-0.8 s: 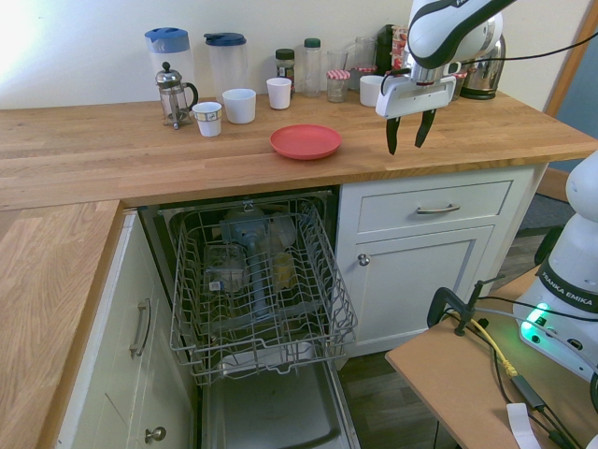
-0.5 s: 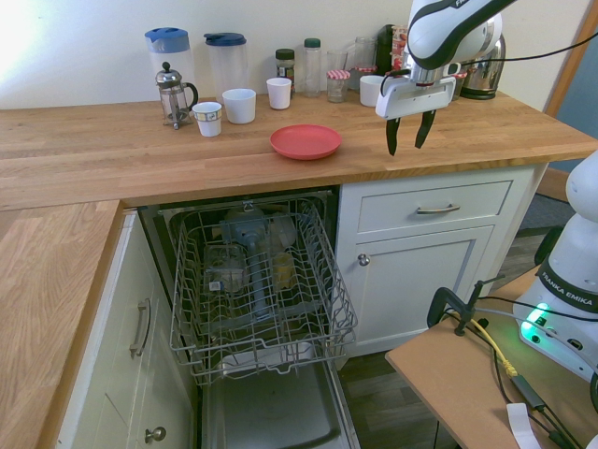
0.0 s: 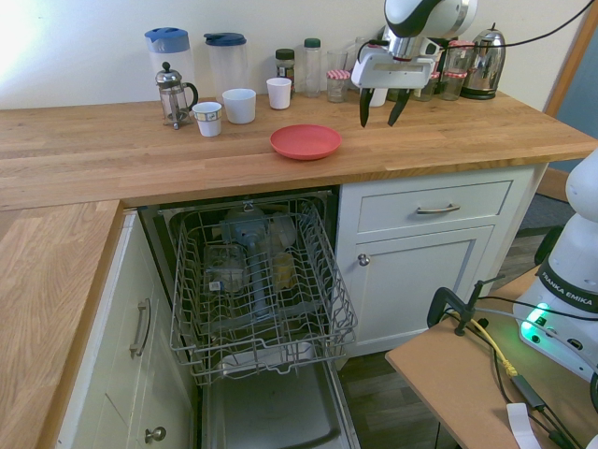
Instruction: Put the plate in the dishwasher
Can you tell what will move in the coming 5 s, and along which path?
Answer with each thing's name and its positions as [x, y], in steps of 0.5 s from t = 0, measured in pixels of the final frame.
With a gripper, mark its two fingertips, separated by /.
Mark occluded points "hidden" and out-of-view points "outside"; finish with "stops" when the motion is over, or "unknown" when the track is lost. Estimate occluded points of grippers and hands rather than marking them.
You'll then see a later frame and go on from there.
red plate: [306, 141] [306, 141] [306, 141] [305, 141] [305, 141] [305, 141] [303, 133] [295, 130] [288, 143] [263, 173] [243, 198]
robot gripper: [363, 127]/[390, 126] [333, 121]/[359, 124] [318, 134]/[343, 139] [317, 138]/[341, 142] [326, 138]/[340, 141] [333, 137]/[338, 138] [332, 122]/[336, 123] [322, 106]/[325, 106] [307, 106]/[311, 104] [268, 136]/[270, 131] [239, 166]/[240, 162]

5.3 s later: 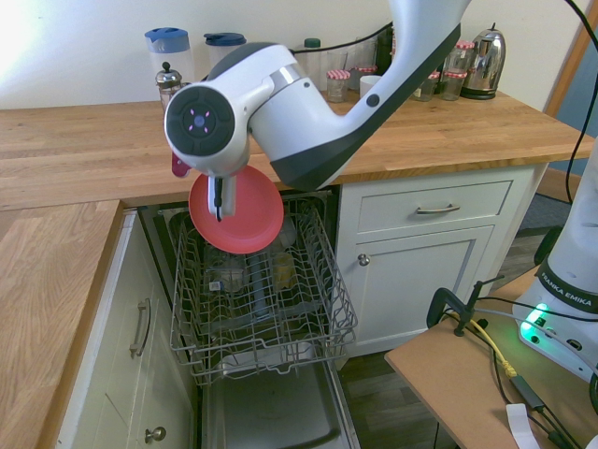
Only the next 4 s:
red plate: [235, 209] [229, 237] [222, 277] [221, 293] [222, 301] [225, 307] [229, 313] [231, 317] [232, 320]
robot gripper: [228, 181]/[229, 177] [217, 219]/[218, 215] [208, 269]/[209, 265] [205, 288]/[206, 283] [204, 297]/[205, 293] [205, 302]/[206, 298] [210, 319]/[205, 291] [206, 324]/[199, 287] [200, 324]/[192, 285]

